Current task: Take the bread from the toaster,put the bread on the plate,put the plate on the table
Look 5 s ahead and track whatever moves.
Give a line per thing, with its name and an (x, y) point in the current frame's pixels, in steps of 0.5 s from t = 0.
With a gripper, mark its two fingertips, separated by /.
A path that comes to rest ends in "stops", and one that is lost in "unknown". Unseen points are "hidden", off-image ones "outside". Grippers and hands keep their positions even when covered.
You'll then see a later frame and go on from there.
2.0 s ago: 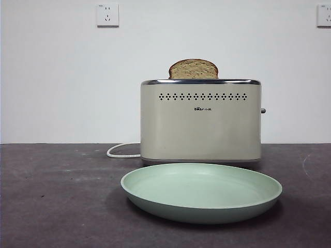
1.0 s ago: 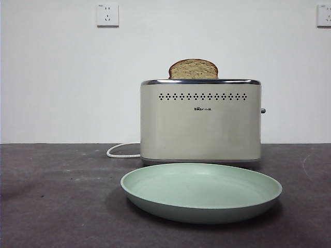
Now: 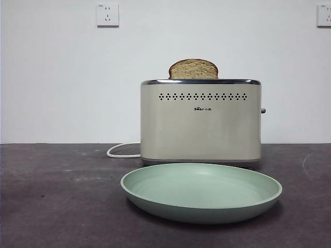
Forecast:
slice of bread: (193, 88) (193, 88) (193, 88) (193, 88) (193, 88) (193, 88) (193, 88) (193, 88) (194, 87) (195, 82) (196, 50)
left gripper: outside outside outside outside (150, 0)/(128, 2) (189, 37)/(163, 47) (192, 63)/(169, 67) (191, 66)/(169, 69) (188, 72)/(178, 72) (184, 65)/(181, 65) (186, 35)/(183, 35)

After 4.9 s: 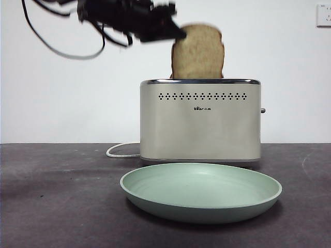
slice of bread: (198, 53) (188, 24) hidden hidden hidden hidden (159, 0) (138, 3) (129, 47) (130, 72) (155, 79)
pale green plate: (201, 192) (201, 192) (201, 192) (201, 192) (201, 192) (201, 192) (195, 188) (161, 89) (141, 77) (144, 80) (168, 88)
left gripper: (186, 35)/(183, 35) outside outside outside outside outside outside outside (126, 42)/(116, 50) (135, 27)/(102, 59) (132, 0)/(95, 22)
right gripper: outside (327, 3)/(330, 26) (298, 60)/(327, 87) (266, 118)/(310, 144) (256, 156)/(292, 173) (253, 181)/(270, 186) (250, 179)/(254, 182) (225, 98)/(229, 101) (215, 83)/(219, 87) (217, 82)/(221, 86) (235, 89)/(239, 93)

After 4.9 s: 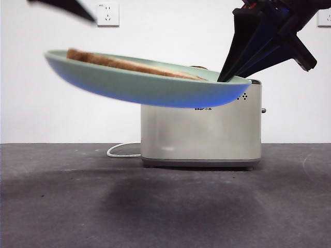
slice of bread: (132, 68) (210, 105) (226, 171) (223, 187) stops
pale green plate: (147, 79) (219, 111) (232, 175) (228, 191) stops
right gripper: (219, 83)/(223, 87) (277, 105)/(281, 108) (284, 167)/(288, 170) (268, 177)/(295, 187) (272, 50)/(311, 80) outside outside outside outside outside outside

